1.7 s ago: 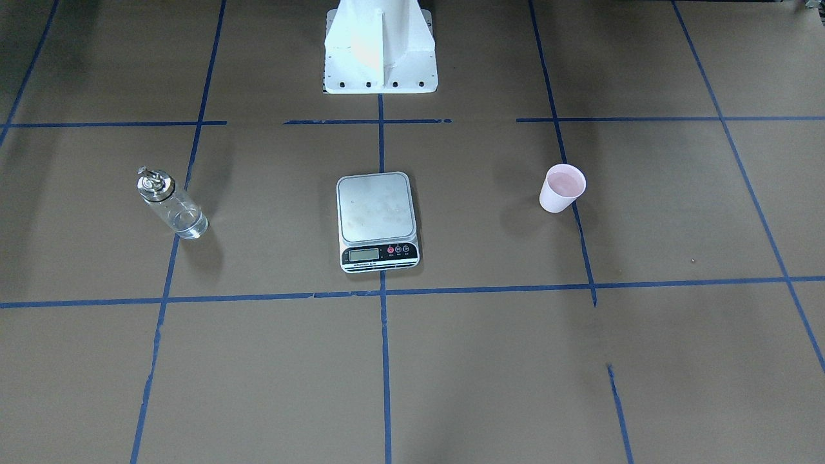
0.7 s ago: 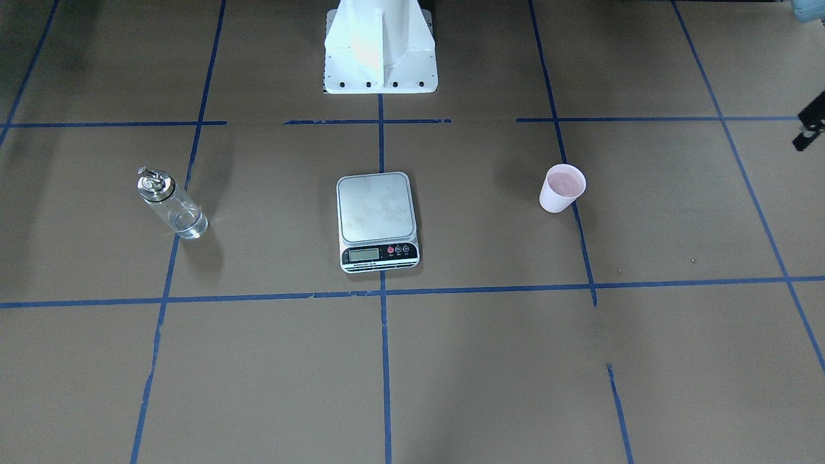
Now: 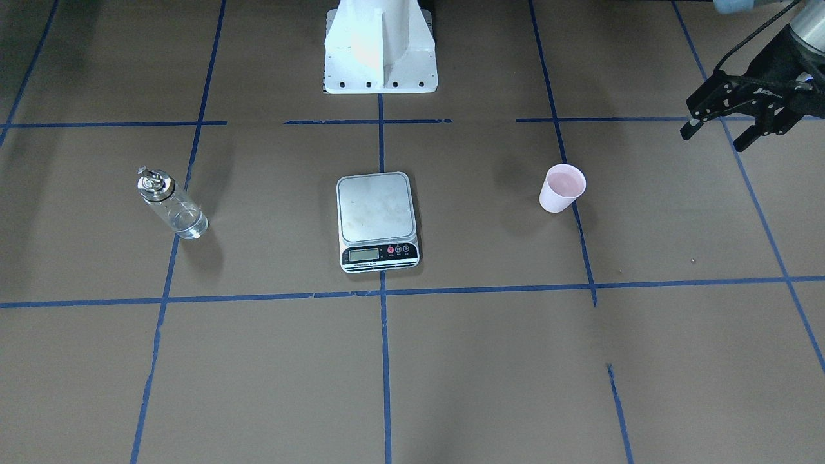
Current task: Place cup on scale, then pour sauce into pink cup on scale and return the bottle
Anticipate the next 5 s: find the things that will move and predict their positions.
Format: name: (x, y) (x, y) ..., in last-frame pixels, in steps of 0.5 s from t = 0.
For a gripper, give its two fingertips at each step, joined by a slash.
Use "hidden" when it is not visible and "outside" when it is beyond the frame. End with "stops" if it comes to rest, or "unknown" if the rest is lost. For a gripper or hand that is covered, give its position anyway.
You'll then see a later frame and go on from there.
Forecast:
pink cup: (562, 188) (562, 188) (562, 188) (562, 188) (562, 188) (562, 188) (558, 177) (529, 168) (464, 168) (409, 171) (395, 182)
robot's left gripper: (736, 148)/(686, 137) (680, 166)/(635, 163) (628, 171)/(588, 177) (605, 179)/(567, 187) (599, 179)/(562, 187) (590, 182)/(566, 187) (575, 181)/(574, 181) (556, 158)/(555, 158) (493, 155)/(492, 156) (420, 160)/(419, 161) (397, 174)/(395, 175)

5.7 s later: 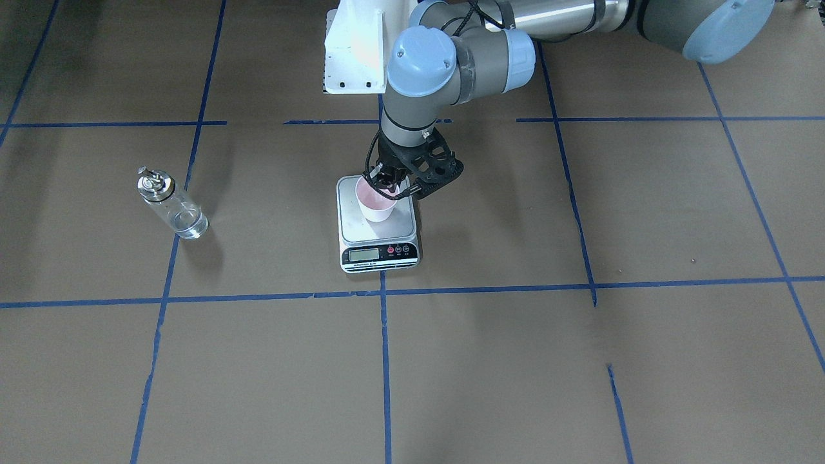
robot's left gripper: (392, 188)/(391, 189) (398, 187)/(388, 192) (416, 166)/(377, 184) (445, 140)/(401, 155) (499, 135)/(451, 147) (586, 154)/(534, 163) (682, 170)/(624, 177) (738, 174)/(675, 180) (753, 173)/(691, 178) (777, 170)/(713, 173) (781, 170)/(717, 172)
robot's right gripper: outside outside outside outside outside (71, 115)/(14, 124) (141, 92)/(86, 96) (177, 118)/(126, 118) (179, 153)/(130, 154) (194, 169)/(145, 170) (196, 184)/(147, 184)

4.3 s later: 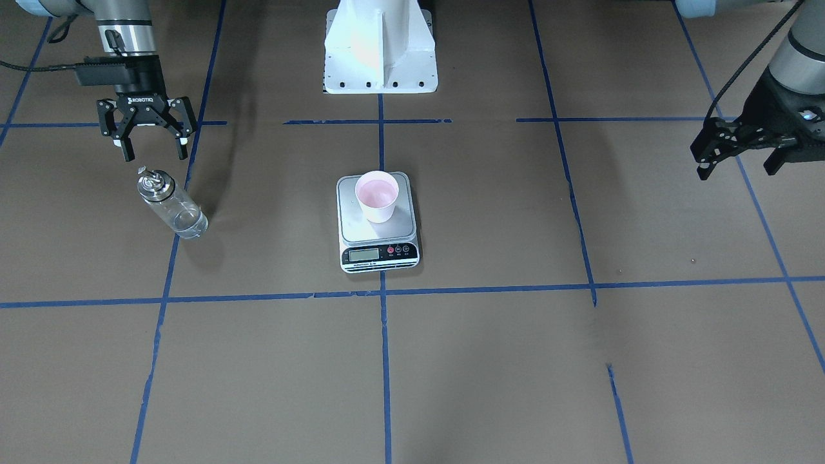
robot's left gripper: (766, 171)/(703, 175) (780, 170)/(717, 173) stops
robot's right gripper: (183, 160)/(134, 161) (198, 179)/(150, 179) (196, 189)/(147, 188) (202, 195)/(153, 194) (199, 197)/(150, 196) (197, 199)/(148, 198) (196, 205)/(146, 203) (201, 208)/(151, 206) (198, 214)/(149, 211) (198, 217)/(149, 214) (202, 221)/(165, 220)

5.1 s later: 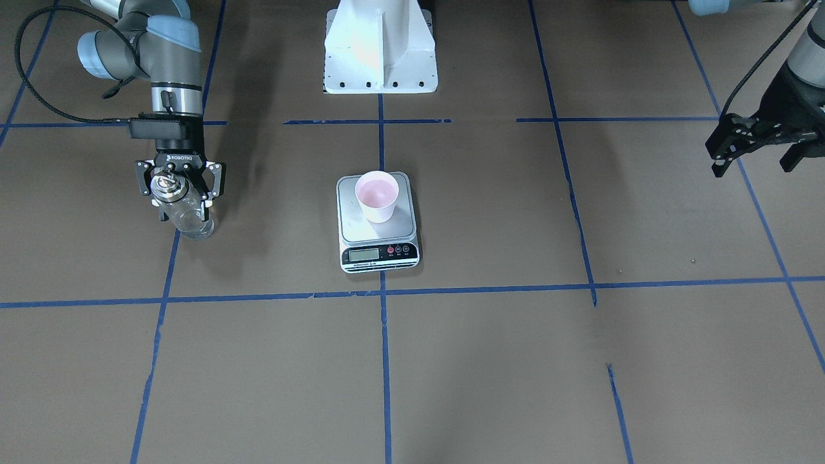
clear glass bottle with metal spout: (183, 204) (186, 191) (200, 180) (209, 176) (208, 177) (207, 178) (208, 177) (221, 176) (254, 175) (265, 183) (277, 191)
robot's left gripper: (782, 168)/(718, 173) (782, 168)/(718, 173) (790, 165)/(726, 169) outside/(793, 155) outside outside outside outside stops
robot's right gripper: (203, 221)/(168, 221) (211, 209)/(172, 211) (229, 200)/(187, 205) (237, 198)/(193, 203) (226, 204)/(180, 204) (227, 204)/(183, 199) (225, 206)/(184, 198) (235, 199)/(199, 188) (263, 200)/(236, 188) (278, 207)/(260, 192) (284, 219)/(273, 202)

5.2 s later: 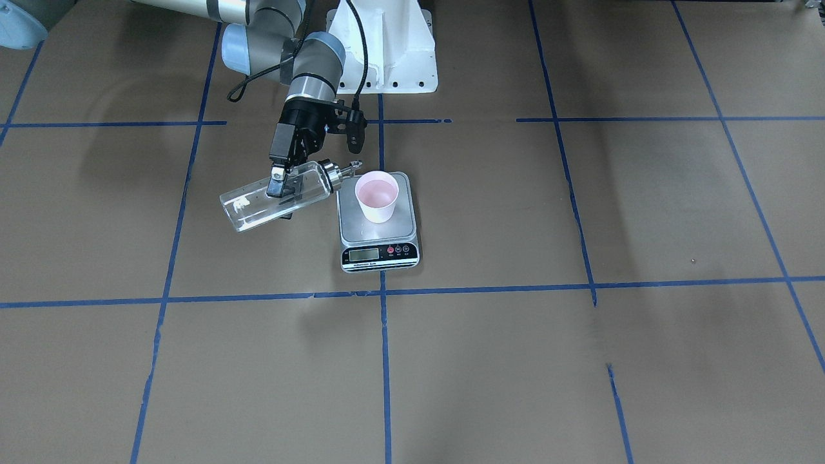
robot's right gripper: (282, 220)/(274, 202) (277, 216)/(276, 197) (272, 215)/(277, 196) (269, 213)/(278, 195) (265, 209)/(281, 191) (268, 208)/(281, 190) (273, 211)/(279, 193) (274, 214)/(276, 196) (276, 217)/(271, 201) (282, 218)/(272, 203) (295, 210)/(276, 198)

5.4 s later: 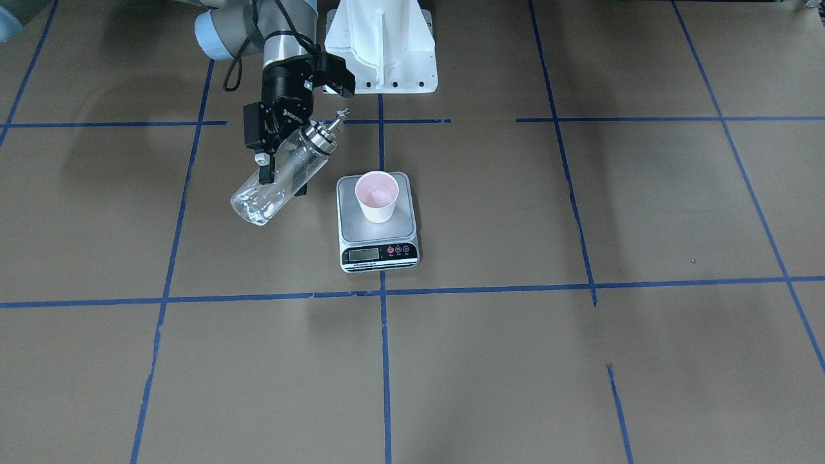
clear glass bottle with metal spout: (285, 173) (269, 172) (253, 171) (231, 177) (205, 189) (179, 202) (162, 210) (155, 212) (150, 215) (147, 218) (144, 220)
robot's right gripper: (297, 199)/(269, 189) (280, 190)/(243, 184) (271, 189)/(229, 188) (249, 207)/(207, 208) (226, 219)/(188, 218) (200, 225)/(165, 221) (181, 232)/(147, 225) (175, 232)/(141, 224) (173, 235)/(139, 226) (168, 238)/(136, 229) (161, 243)/(130, 232)

